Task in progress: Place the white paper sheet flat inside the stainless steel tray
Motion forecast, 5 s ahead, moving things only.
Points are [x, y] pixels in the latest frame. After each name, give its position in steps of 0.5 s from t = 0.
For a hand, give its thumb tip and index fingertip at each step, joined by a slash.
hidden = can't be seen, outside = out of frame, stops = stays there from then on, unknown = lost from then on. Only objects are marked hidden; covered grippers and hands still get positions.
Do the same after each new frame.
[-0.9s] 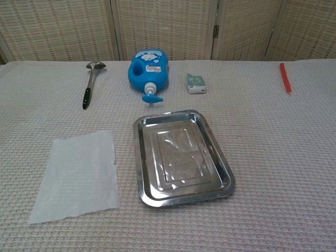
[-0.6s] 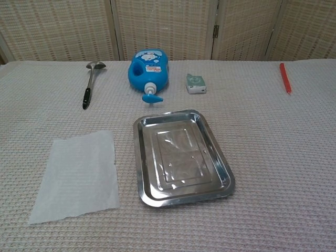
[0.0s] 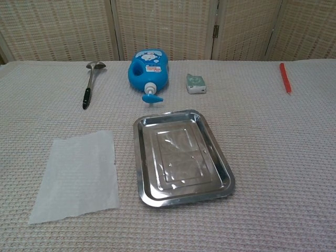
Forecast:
white paper sheet: [79, 177] [79, 177] [79, 177] [79, 177] [79, 177] [84, 175] [85, 174] [78, 169] [68, 154] [70, 118] [109, 99]
five-fingered robot hand: outside outside [8, 189]/[23, 167] [22, 190]/[37, 168] [35, 188]/[51, 166] [48, 187]/[66, 167] [51, 184]/[65, 171] [38, 177]/[59, 166] [27, 161]/[49, 148] [39, 121]/[52, 107] [78, 97]/[85, 83]

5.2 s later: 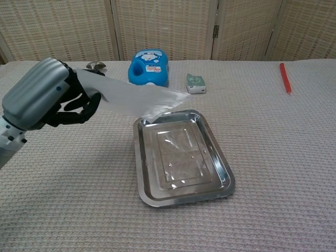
white paper sheet: [132, 98] [175, 144] [176, 154] [171, 158] [170, 158] [170, 158] [170, 158] [171, 158] [176, 158] [181, 158] [182, 158]
five-fingered robot hand: [99, 95]/[105, 79] [143, 128]/[153, 115] [144, 149]/[155, 136] [136, 156]/[154, 131] [131, 153]/[153, 117] [131, 150]/[152, 123] [129, 153]/[148, 154] [130, 156]/[148, 158] [135, 159]/[153, 160] [140, 159]/[159, 158] [132, 144]/[158, 137]

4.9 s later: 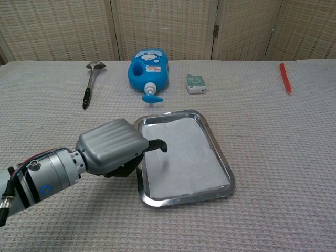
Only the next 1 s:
five-fingered robot hand: [142, 155]/[165, 152] [90, 97]/[126, 79] outside

